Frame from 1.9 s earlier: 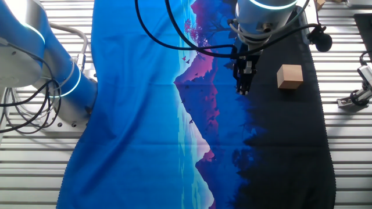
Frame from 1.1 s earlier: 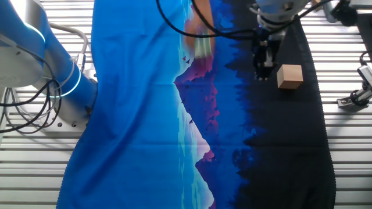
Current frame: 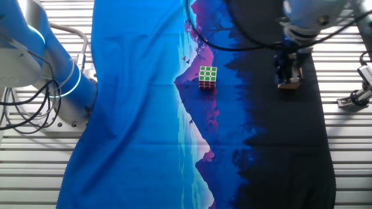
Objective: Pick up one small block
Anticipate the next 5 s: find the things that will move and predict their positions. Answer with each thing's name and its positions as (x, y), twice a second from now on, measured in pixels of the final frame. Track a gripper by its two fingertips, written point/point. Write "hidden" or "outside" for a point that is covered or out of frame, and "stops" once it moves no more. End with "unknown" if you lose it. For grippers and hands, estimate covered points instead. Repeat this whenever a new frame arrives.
gripper: (278, 81)/(278, 81) (287, 81)/(287, 81) (297, 82)/(297, 82) stops

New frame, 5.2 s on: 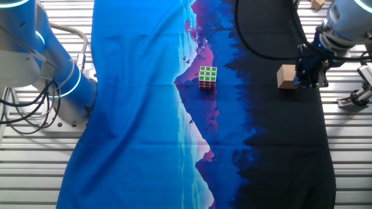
gripper: (296, 83)/(296, 83) (295, 82)/(296, 84) (300, 77)/(303, 89) (305, 81)/(305, 83) (313, 80)/(313, 80) (321, 72)/(321, 72) (323, 71)/(323, 71) (325, 70)/(325, 70) (321, 72)/(321, 72) stops

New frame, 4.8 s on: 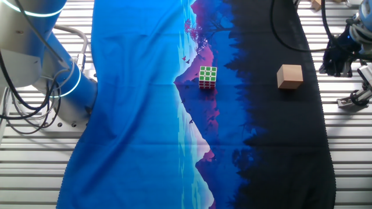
gripper: (321, 72)/(321, 72) (322, 72)/(322, 72) (322, 72)/(322, 72) (320, 72)/(320, 72) (311, 73)/(311, 73) (312, 62)/(312, 62) (306, 58)/(306, 58) (306, 56)/(307, 61) (302, 52)/(307, 71) (299, 52)/(306, 78) (297, 57)/(303, 83)

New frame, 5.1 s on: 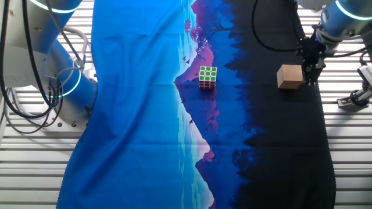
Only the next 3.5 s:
wooden block: (290, 77) (290, 77) (290, 77) (290, 77) (290, 74) (289, 67) (287, 57) (284, 48)
gripper: (297, 57)/(303, 83) (292, 60)/(298, 85) (290, 62)/(295, 86) (288, 71)/(291, 86) (290, 69)/(294, 84) (291, 61)/(295, 77) (289, 51)/(293, 68) (284, 40)/(288, 57)

